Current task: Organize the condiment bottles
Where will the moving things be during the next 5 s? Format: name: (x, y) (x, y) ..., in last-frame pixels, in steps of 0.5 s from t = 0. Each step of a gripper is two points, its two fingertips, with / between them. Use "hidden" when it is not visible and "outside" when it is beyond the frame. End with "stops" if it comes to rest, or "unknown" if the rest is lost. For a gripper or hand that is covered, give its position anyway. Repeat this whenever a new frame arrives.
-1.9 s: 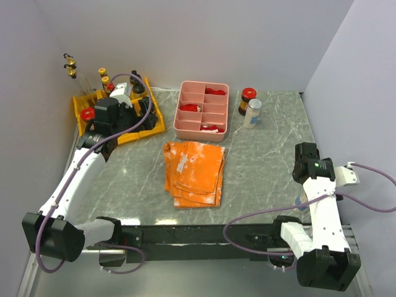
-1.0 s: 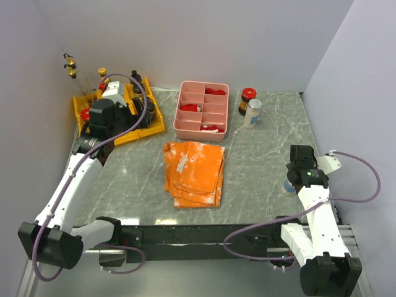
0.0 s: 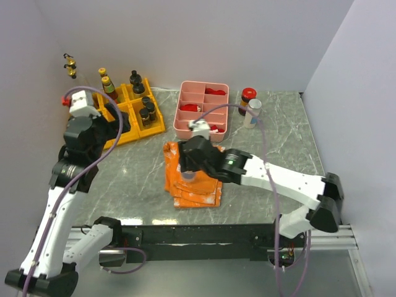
blue-labelled shaker with silver lid: (187, 170) (165, 176) (146, 182) (146, 182) (146, 182) (146, 182) (146, 182) (138, 159) hidden (117, 109) (120, 108)
robot's left gripper: (104, 121)/(126, 113) (91, 128)/(114, 119) (94, 134)/(117, 125) (108, 148)/(129, 140) (128, 167)/(147, 159) (134, 178)/(152, 169) (137, 179)/(151, 173) (132, 163)/(147, 158) (114, 122)/(128, 116) (110, 111)/(123, 105) (112, 112)/(124, 107)
robot's right gripper: (180, 161)/(196, 157) (136, 177)/(150, 169) (133, 180)/(151, 169) (154, 172)/(175, 160) (181, 173)/(203, 163) (191, 172)/(213, 162) (197, 170)/(218, 161) (200, 169)/(222, 160) (203, 170)/(225, 161) stops

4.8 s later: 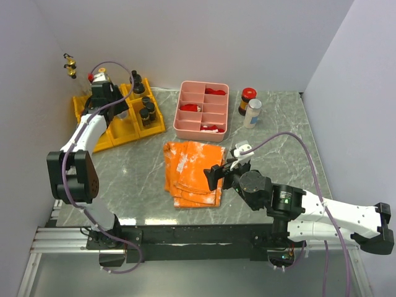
white shaker with silver lid: (252, 114) (252, 114) (252, 114) (252, 114) hidden hidden (253, 117) (233, 126) (184, 146) (152, 170) (147, 178)
robot's left gripper: (112, 110)/(124, 105) (113, 113)/(125, 107) (109, 108)/(127, 100) (107, 91)/(128, 85) (127, 116)/(147, 114) (134, 123)/(155, 122) (133, 122)/(153, 121) (122, 121)/(144, 117) (82, 125)/(104, 112) (72, 130)/(93, 114) (74, 129)/(95, 113)
robot's right gripper: (205, 169)/(227, 159) (204, 169)/(226, 159) (205, 169)/(227, 160) (214, 144)/(238, 142) (242, 115)/(263, 119) (247, 106)/(264, 109) (249, 104)/(262, 106) (238, 115)/(252, 116) (177, 139)/(191, 133) (139, 170)/(151, 160) (133, 175)/(148, 163)

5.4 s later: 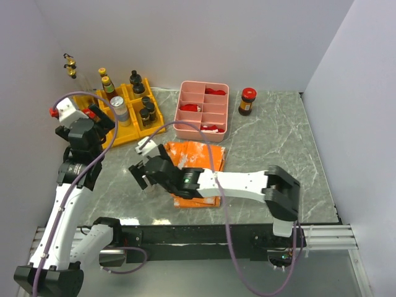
white shaker with silver lid: (145, 178) (145, 178) (145, 178) (145, 178) (145, 175) (140, 153) (120, 123) (122, 118) (122, 120) (122, 120) hidden
robot's left gripper: (83, 128)/(104, 114) (107, 145)/(127, 134) (119, 159)/(140, 151) (134, 173)/(152, 165) (136, 173)/(150, 167) (133, 146)/(148, 141) (110, 117)/(124, 110) (115, 112)/(128, 107) (115, 115)/(127, 111) (111, 107)/(130, 99) (142, 118)/(162, 116)
robot's right gripper: (138, 174)/(155, 160) (172, 173)/(193, 160) (191, 175)/(211, 164) (194, 175)/(215, 164) (196, 173)/(217, 162) (199, 171)/(219, 161) (199, 171)/(219, 161) (200, 172)/(220, 161) (200, 172)/(221, 161) (200, 167)/(222, 158) (228, 122)/(251, 123)

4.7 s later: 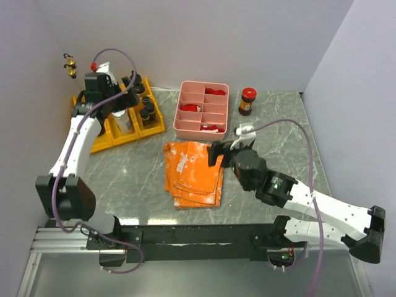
dark sauce jar with red lid: (247, 101) (247, 101) (247, 101) (247, 101) (247, 101) (247, 110) (240, 141) (239, 162) (242, 170) stops
robot's left gripper: (120, 106)/(139, 99) (148, 123)/(168, 122) (145, 119)/(166, 119) (145, 117)/(165, 117) (145, 117)/(165, 117) (144, 118)/(165, 118) (143, 118)/(163, 118) (143, 118)/(164, 117) (155, 121)/(174, 121) (193, 129)/(212, 135) (228, 154)/(245, 167)
robot's right gripper: (208, 146)/(231, 142) (238, 113)/(259, 116) (244, 93)/(262, 98) (242, 88)/(258, 92) (241, 92)/(256, 95) (242, 96)/(255, 99) (235, 131)/(250, 132) (235, 157)/(251, 159) (237, 161)/(254, 163) (241, 148)/(263, 149) (264, 146)/(282, 146)

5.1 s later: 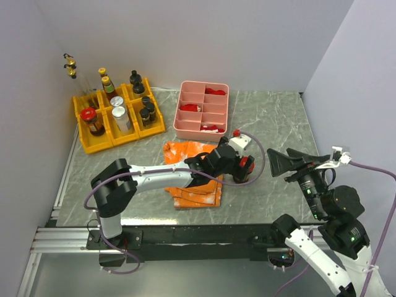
dark sauce jar with red lid: (243, 171) (243, 171) (243, 171) (234, 169) (197, 142) (154, 128) hidden hidden hidden hidden (93, 130)
robot's left gripper: (232, 154)/(249, 167) (238, 155)/(254, 169) (241, 159)/(252, 170) (233, 159)/(245, 169) (203, 133)/(219, 139) (118, 119)/(134, 114) (76, 127)/(89, 116) (76, 129)/(89, 119) (83, 129)/(95, 120) (74, 120)/(91, 106) (119, 95)/(139, 91)
robot's right gripper: (268, 147)/(286, 147) (272, 148)/(290, 147) (272, 147)/(290, 147) (268, 147)/(287, 146) (257, 150)/(276, 148) (249, 154)/(266, 151) (242, 156)/(258, 151) (238, 155)/(255, 149) (235, 153)/(252, 147) (235, 153)/(252, 147) (236, 145)/(255, 145)

